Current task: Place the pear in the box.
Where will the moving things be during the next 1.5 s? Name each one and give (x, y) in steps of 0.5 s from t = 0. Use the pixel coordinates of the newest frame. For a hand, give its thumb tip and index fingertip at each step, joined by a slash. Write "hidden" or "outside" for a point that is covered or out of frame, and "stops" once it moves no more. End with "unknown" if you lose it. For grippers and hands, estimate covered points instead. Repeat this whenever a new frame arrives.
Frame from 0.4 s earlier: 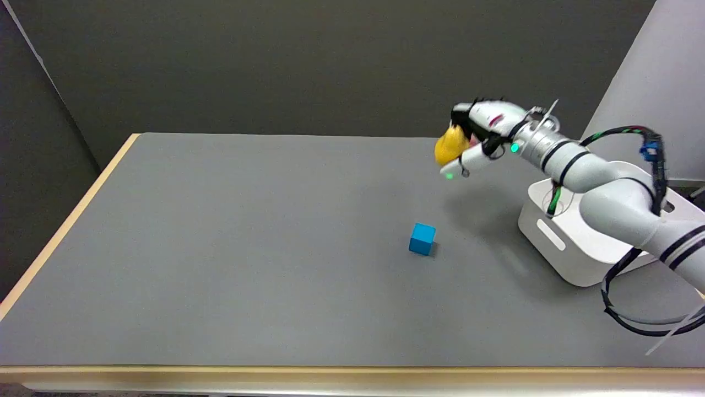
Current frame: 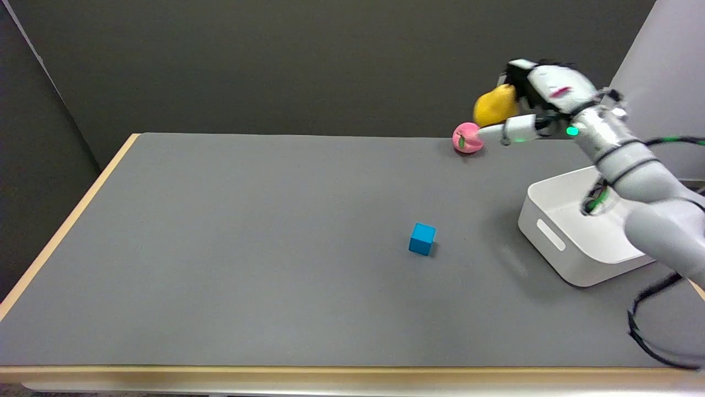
yellow pear: (496, 105) (601, 138) (642, 183) (611, 199)
white robot hand: (480, 135)/(503, 82) (573, 162)/(620, 118) (611, 202)/(665, 168) (599, 195)/(653, 147)

